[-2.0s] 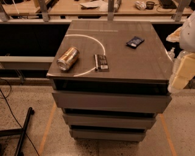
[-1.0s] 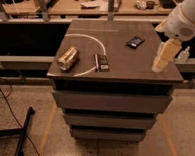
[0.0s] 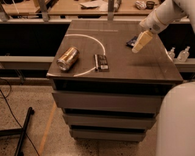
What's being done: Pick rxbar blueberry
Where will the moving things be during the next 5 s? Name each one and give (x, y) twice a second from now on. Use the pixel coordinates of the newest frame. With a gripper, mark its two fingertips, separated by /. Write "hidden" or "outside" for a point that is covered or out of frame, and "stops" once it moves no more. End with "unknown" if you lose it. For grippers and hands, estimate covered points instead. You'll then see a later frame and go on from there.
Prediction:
blue snack bar: (135, 42) (135, 42) (135, 42) (135, 42) (135, 42) (135, 42) (135, 42) (133, 43) (129, 43) (127, 44) (122, 48)
robot gripper: (134, 51)/(140, 24) (131, 47)/(140, 22) (130, 47)/(140, 22) (131, 46)/(144, 24) (130, 45)/(146, 27) (129, 49)/(144, 32) (128, 51)/(141, 36) (128, 51)/(138, 38) (128, 49)/(134, 40) (129, 46)/(132, 40) (131, 40)/(129, 37)

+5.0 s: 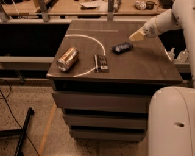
blue snack bar: (122, 48) (122, 49) (122, 49) (122, 49) (122, 49) (122, 49) (122, 49) (122, 50) (121, 51) (118, 51) (118, 50)
robot gripper: (131, 40)/(129, 37) (130, 35)/(129, 32) (129, 37)/(129, 32) (128, 43)/(130, 34) (126, 48)/(130, 36) (124, 55)/(135, 31) (119, 57)/(133, 35) (115, 57)/(129, 38) (112, 56)/(124, 41) (112, 54)/(118, 45) (113, 53)/(116, 46)

